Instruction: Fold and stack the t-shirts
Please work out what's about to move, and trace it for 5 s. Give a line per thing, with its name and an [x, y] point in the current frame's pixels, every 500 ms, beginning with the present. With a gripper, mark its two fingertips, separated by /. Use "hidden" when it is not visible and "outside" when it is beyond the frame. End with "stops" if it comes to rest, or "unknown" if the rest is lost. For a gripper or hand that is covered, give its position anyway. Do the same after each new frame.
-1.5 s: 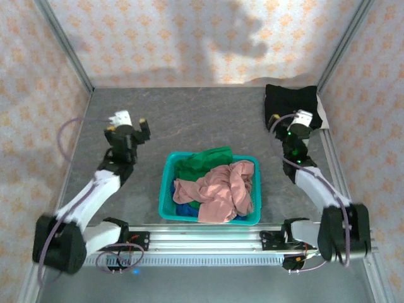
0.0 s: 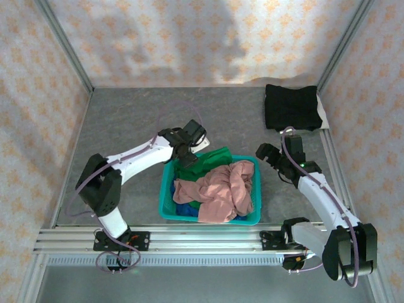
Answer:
teal plastic basket: [210, 188] [198, 166] [187, 144] [175, 121] [176, 121] [178, 122] [179, 122] [178, 122] [167, 120] [124, 114] [102, 107]
green t-shirt: [202, 169] [185, 154] [167, 139] [150, 124] [152, 125] [153, 126] [154, 127] [154, 126] [144, 123] [104, 117] [82, 111]
pink t-shirt: [219, 191] [203, 166] [187, 141] [171, 117] [172, 117] [174, 117] [175, 117] [175, 117] [166, 115] [127, 107] [105, 101]
blue garment: [202, 202] [196, 179] [190, 157] [184, 134] [187, 134] [189, 133] [191, 133] [191, 133] [179, 133] [135, 129] hidden
robot's left gripper: [182, 148]/[190, 159] [161, 142]/[165, 145] [133, 136]/[148, 140] [175, 127]/[190, 130] [189, 132]/[202, 134] [191, 132]/[205, 134] [195, 131]/[210, 132] [201, 129]/[216, 129] [199, 136]/[202, 136] [150, 130]/[151, 131] [125, 126]/[126, 126]
robot's right gripper: [261, 152]/[279, 163] [264, 151]/[282, 163] [264, 151]/[282, 163] [265, 152]/[283, 163] [267, 153]/[286, 164] stops

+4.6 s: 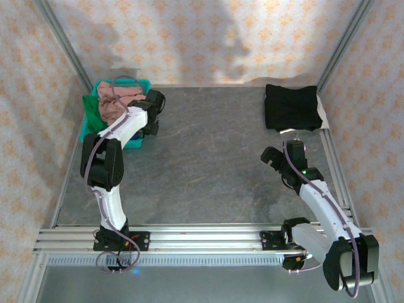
teal plastic basket: [116, 113] [98, 106] [97, 106] stops
green t-shirt: [97, 116] [79, 110] [78, 109] [78, 109] [77, 109] [93, 101] [105, 109] [107, 111] [107, 114] [101, 96] [107, 82]
pink t-shirt: [119, 106] [102, 100] [102, 101] [102, 102] [103, 103] [97, 85] [92, 90] [100, 96] [101, 100] stops
blue garment: [126, 128] hidden hidden hidden [104, 120] [104, 120] hidden hidden hidden hidden [104, 120]
robot's left gripper: [142, 129]/[143, 130] [121, 123]/[122, 124] [114, 113]/[128, 114] [103, 101]/[114, 96] [112, 99]/[112, 99] [94, 57]/[94, 57] [71, 63]/[71, 63] [77, 85]/[91, 78] [89, 102]/[110, 94] [114, 108]/[116, 108] [63, 43]/[63, 43]

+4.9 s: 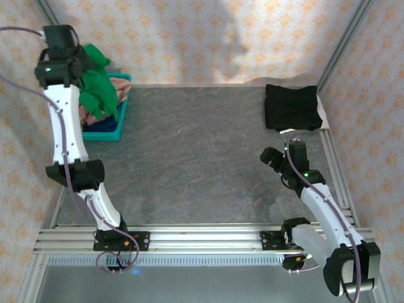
green t-shirt: [96, 83] [139, 77] [201, 130] [205, 132] [204, 130] [200, 131] [193, 120] [201, 81] [189, 107] [190, 126] [190, 142]
robot's left gripper: [75, 62]/[75, 62] [139, 36]/[139, 36] [148, 118]/[169, 111] [168, 152]/[182, 150] [169, 148]/[170, 148] [121, 110]/[121, 110] [127, 65]/[127, 65] [106, 59]/[106, 59] [92, 80]/[93, 80] [128, 87]/[132, 85] [127, 112]/[146, 107]
robot's right gripper: [266, 154]/[282, 164] [266, 154]/[282, 164] [260, 153]/[275, 162] [247, 142]/[261, 148] [259, 138]/[260, 139] [283, 111]/[283, 111] [275, 80]/[275, 80] [299, 60]/[299, 60] [317, 82]/[317, 82] [271, 83]/[271, 84] [248, 109]/[260, 112]

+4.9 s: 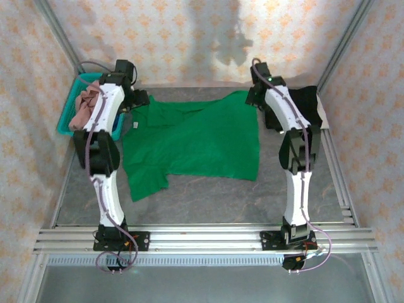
green t-shirt: [190, 142] [190, 142] [194, 148] stops
robot's left gripper: [126, 110]/[144, 104] [146, 168]/[162, 164] [158, 188]/[171, 184] [144, 143]/[159, 137] [154, 128]/[163, 125] [158, 129]/[165, 127] [161, 129]/[162, 128] [159, 126]/[161, 125] [148, 123]/[154, 121] [150, 126]/[151, 125] [148, 128]/[153, 126]
robot's right gripper: [252, 102]/[262, 105] [244, 164]/[250, 166] [254, 177]/[259, 180] [246, 148]/[252, 150] [242, 154]/[247, 156] [244, 161]/[249, 163] [247, 168]/[250, 169] [248, 170]/[251, 171] [249, 170]/[251, 171] stops

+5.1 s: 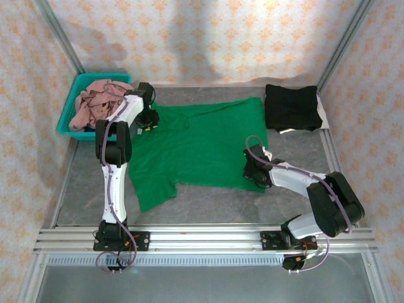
green t-shirt: [195, 150] [195, 150] [195, 150] [195, 150] [195, 150] [195, 150] [197, 150] [198, 151] [198, 153] [198, 157] [197, 161]
robot's left gripper: [149, 128]/[153, 127] [151, 127]/[152, 127] [151, 126]/[152, 126] [149, 126]/[153, 125] [174, 125]/[185, 126] [177, 124]/[185, 125] [180, 113]/[180, 113] [170, 86]/[189, 93] [145, 143]/[166, 141] [150, 174]/[168, 169] [148, 185]/[169, 180]
robot's right gripper: [251, 172]/[254, 173] [251, 173]/[254, 174] [251, 173]/[254, 174] [251, 172]/[254, 174] [250, 172]/[253, 173] [251, 172]/[254, 173] [250, 174]/[252, 175] [255, 180]/[258, 181] [247, 171]/[250, 172] [249, 175]/[253, 176] [256, 185]/[260, 187]

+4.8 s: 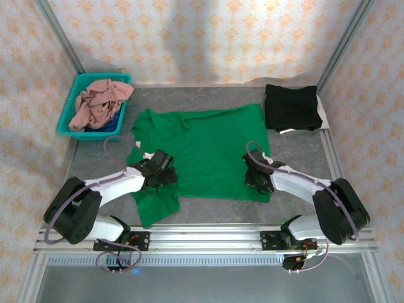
robot's left gripper: [152, 181]/[171, 176] [152, 155]/[170, 150] [161, 142]/[168, 140] [162, 141]/[167, 140] [162, 136]/[165, 136] [163, 137]/[163, 137] [167, 116]/[167, 116] [145, 85]/[153, 82] [140, 97]/[156, 93] [140, 180]/[162, 177] [140, 215]/[148, 213]
robot's right gripper: [252, 180]/[256, 182] [254, 175]/[258, 177] [251, 172]/[255, 173] [252, 174]/[256, 175] [251, 175]/[254, 176] [251, 176]/[254, 177] [251, 176]/[254, 177] [252, 173]/[256, 174] [251, 164]/[256, 165] [260, 183]/[277, 191] [262, 193]/[277, 202]

